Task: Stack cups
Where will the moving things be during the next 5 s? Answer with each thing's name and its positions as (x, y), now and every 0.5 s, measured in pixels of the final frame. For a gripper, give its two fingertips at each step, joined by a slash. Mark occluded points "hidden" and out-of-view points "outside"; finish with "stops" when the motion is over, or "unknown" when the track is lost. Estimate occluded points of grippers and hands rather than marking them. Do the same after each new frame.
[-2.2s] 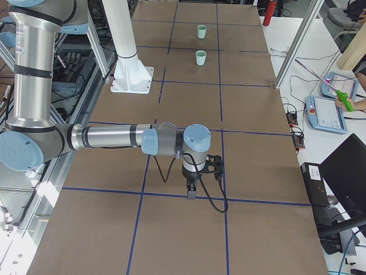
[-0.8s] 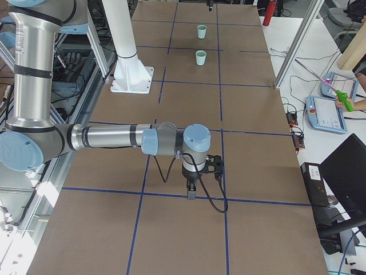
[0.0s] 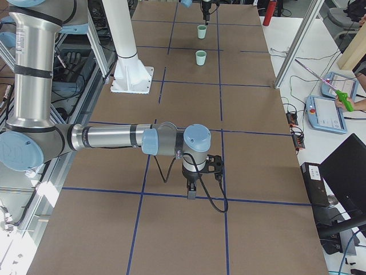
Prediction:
pale green cup: (202, 32) (202, 32) (202, 32) (202, 32) (201, 31) (199, 28) (207, 12) (212, 7) (211, 18) (208, 32) (206, 42)
right gripper: (207, 25)/(205, 20) (205, 27)/(204, 23) (203, 29)/(202, 25) (202, 30)/(201, 27) (201, 29)/(201, 27) (199, 26)/(199, 24) outside outside (210, 14)/(210, 13) (207, 28)/(207, 27) (205, 39)/(204, 38)

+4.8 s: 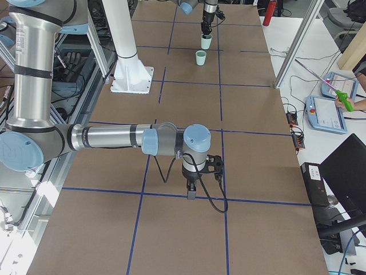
pale green cup: (206, 41) (205, 44) (204, 47) (203, 50) (202, 52) (201, 55) stops
right gripper: (205, 38)/(205, 37) (204, 41)/(204, 39) (203, 43)/(202, 42) (203, 45)/(201, 43) (203, 45)/(200, 42) (204, 46)/(199, 40) (210, 36)/(204, 32) (214, 24)/(209, 19) (219, 10)/(214, 5) outside outside

